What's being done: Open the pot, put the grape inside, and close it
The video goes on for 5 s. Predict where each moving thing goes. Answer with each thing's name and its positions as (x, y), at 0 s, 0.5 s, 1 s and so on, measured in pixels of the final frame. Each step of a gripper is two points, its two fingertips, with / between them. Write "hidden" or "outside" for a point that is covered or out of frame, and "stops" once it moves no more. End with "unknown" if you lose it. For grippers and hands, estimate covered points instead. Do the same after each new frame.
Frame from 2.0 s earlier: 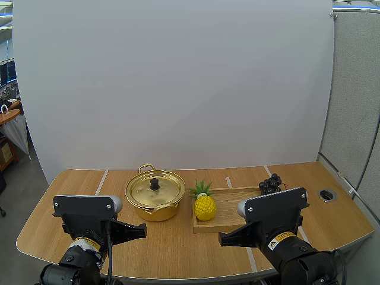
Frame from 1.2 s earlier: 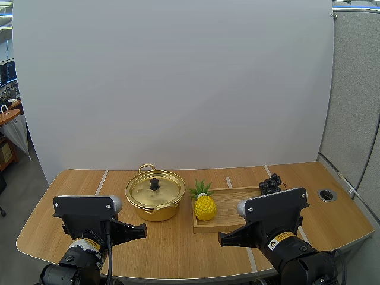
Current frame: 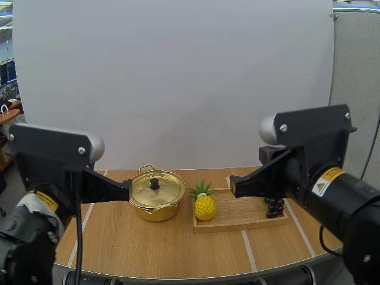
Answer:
left gripper: (91, 163)/(86, 166) (93, 170)/(88, 175) (103, 164)/(98, 169) (114, 161)/(109, 167) (131, 159)/(123, 181) (146, 164)/(137, 185) (151, 164)/(141, 182) (155, 165)/(144, 180) (161, 171)/(150, 185) (164, 176)/(153, 188) (160, 181)/(154, 187)
right gripper: (262, 151)/(265, 156) (265, 175)/(268, 180) (267, 169)/(270, 174) (264, 168)/(267, 175) (260, 164)/(264, 186) (258, 161)/(263, 187) stops

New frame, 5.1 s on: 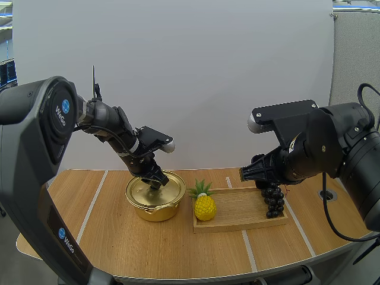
gold pot lid with black knob: (155, 188) (150, 140) (134, 68) (121, 10) hidden hidden hidden hidden hidden hidden hidden
left gripper: (159, 182)/(154, 186) (152, 133)/(147, 137) (136, 60)/(131, 64) (123, 2)/(118, 6) outside outside outside outside outside outside outside
right gripper: (256, 159)/(261, 185) (256, 159)/(261, 185) (256, 159)/(261, 185) (257, 159)/(261, 185) (257, 157)/(261, 180) (256, 154)/(259, 174) (266, 163)/(269, 180) (264, 169)/(268, 185) (262, 173)/(266, 189) (263, 177)/(266, 192) (263, 182)/(267, 195)

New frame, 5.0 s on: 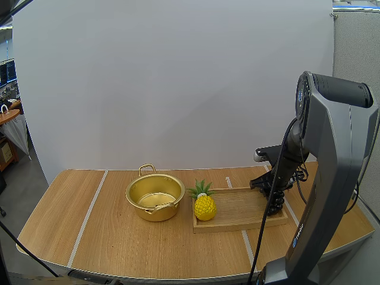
bunch of black grapes: (273, 195) (257, 186) (232, 175) (198, 169) (167, 171) (159, 177) (158, 187) (157, 195) stops
right gripper: (263, 182)/(267, 195) (247, 175)/(250, 185) (222, 161)/(225, 171) (187, 154)/(190, 164) (156, 157)/(160, 168) (148, 166)/(152, 177) (147, 180)/(152, 190) (144, 189)/(152, 200) (137, 182)/(147, 195) (132, 162)/(143, 173) (149, 139)/(163, 159)

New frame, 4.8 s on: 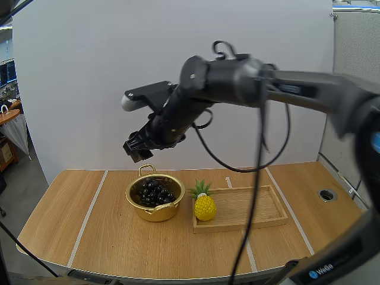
gold pot lid with black knob: hidden hidden hidden hidden hidden hidden hidden (112, 9) (122, 82) (138, 133) (152, 169)
left gripper: outside outside outside outside outside outside outside (113, 0)/(105, 3) (123, 73)/(115, 77) (140, 125)/(134, 129) (155, 161)/(150, 165)
right gripper: (132, 147)/(145, 156) (168, 137)/(184, 166) (204, 160)/(221, 193) (217, 203)/(233, 230) (223, 209)/(239, 231) stops

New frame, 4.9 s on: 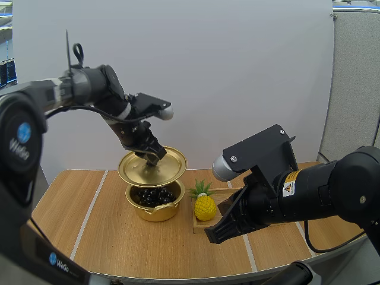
gold pot lid with black knob: (152, 167) (151, 179) (153, 186) (155, 189) stops
left gripper: (156, 159)/(150, 163) (155, 172)/(149, 176) (156, 180)/(151, 183) (158, 183)/(153, 187) (157, 170)/(149, 179) (152, 139)/(138, 159) (145, 122)/(125, 150) (129, 159)/(107, 186) (113, 197)/(89, 221) (107, 195)/(88, 212) (104, 182)/(92, 191)
right gripper: (223, 208)/(238, 230) (223, 207)/(239, 229) (224, 207)/(239, 229) (224, 206)/(239, 229) (225, 206)/(239, 228) (227, 205)/(240, 226) (230, 202)/(241, 221) (237, 194)/(244, 208) (243, 186)/(248, 196) (246, 185)/(250, 191) (248, 185)/(252, 188)

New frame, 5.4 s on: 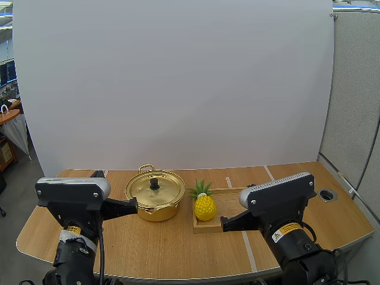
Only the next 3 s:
left gripper: (102, 172)/(95, 175) (110, 189)/(104, 191) (118, 207)/(112, 208) (110, 202)/(106, 203) stops
right gripper: (249, 186)/(254, 186) (248, 192)/(253, 192) (249, 197)/(254, 198) stops

